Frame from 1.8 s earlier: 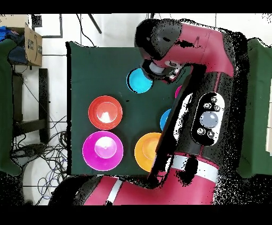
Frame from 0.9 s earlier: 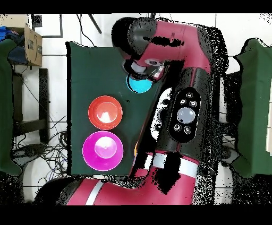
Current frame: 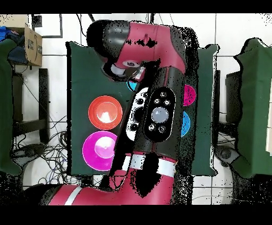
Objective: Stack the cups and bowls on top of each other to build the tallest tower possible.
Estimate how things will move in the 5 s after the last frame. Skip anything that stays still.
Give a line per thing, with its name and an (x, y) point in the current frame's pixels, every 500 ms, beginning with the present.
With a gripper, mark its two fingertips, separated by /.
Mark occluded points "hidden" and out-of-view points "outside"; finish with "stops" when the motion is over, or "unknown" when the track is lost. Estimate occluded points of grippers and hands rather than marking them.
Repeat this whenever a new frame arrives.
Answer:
gripper: (130, 77)/(140, 81) (125, 80)/(134, 84) (119, 82)/(127, 87) (109, 83)/(117, 89) (106, 82)/(114, 88) (108, 81)/(115, 87) (108, 83)/(115, 89) (108, 86)/(116, 93) (116, 88)/(124, 96) (136, 96)/(143, 104) (158, 96)/(165, 104)

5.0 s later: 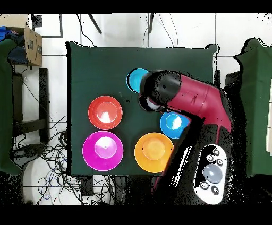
blue bowl: (176, 123) (176, 123) (176, 123) (176, 123) (176, 123) (176, 123) (176, 123) (176, 122) (176, 122) (178, 122) (183, 126)
gripper: (158, 96)/(165, 104) (168, 99)/(175, 106) (173, 99)/(180, 106) (171, 99)/(178, 104) (162, 100)/(169, 104) (159, 107)/(166, 111) (156, 114)/(163, 118) (156, 119)/(163, 122) (158, 120)/(165, 124) (161, 121)/(167, 124) (167, 120)/(168, 120)

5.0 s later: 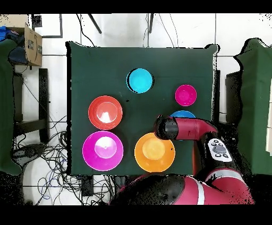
blue bowl: (183, 126) (184, 126) (185, 124) (186, 118) (186, 107) (184, 93) (183, 85) (179, 79) (173, 76) (166, 76) (166, 76)
gripper: (167, 120)/(168, 120) (169, 119)/(169, 119) (171, 118)/(171, 118) (174, 111)/(174, 111) (173, 99)/(173, 99) (171, 87)/(171, 87) (169, 78)/(169, 78) (164, 72)/(164, 72) (155, 69)/(155, 69) (149, 70)/(149, 70) (149, 71)/(149, 71)

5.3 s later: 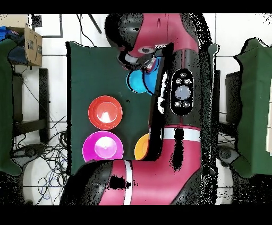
blue bowl: (164, 76) (158, 74) (152, 74) (146, 74) (142, 74) hidden hidden (142, 77) stops
gripper: (146, 70)/(146, 70) (141, 68)/(141, 68) (136, 68)/(136, 68) (131, 69)/(131, 69) (129, 69)/(129, 69) (129, 67)/(129, 67) (127, 68)/(127, 68) (129, 71)/(129, 71) stops

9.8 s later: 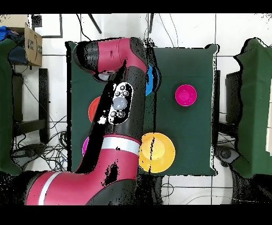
gripper: (125, 71)/(132, 74) (125, 73)/(133, 76) (125, 73)/(132, 76) (124, 73)/(132, 76) (124, 76)/(132, 79) (124, 77)/(132, 80) (123, 75)/(131, 78) (123, 75)/(131, 78) (120, 75)/(129, 78) (121, 81)/(129, 85) (116, 82)/(124, 86)

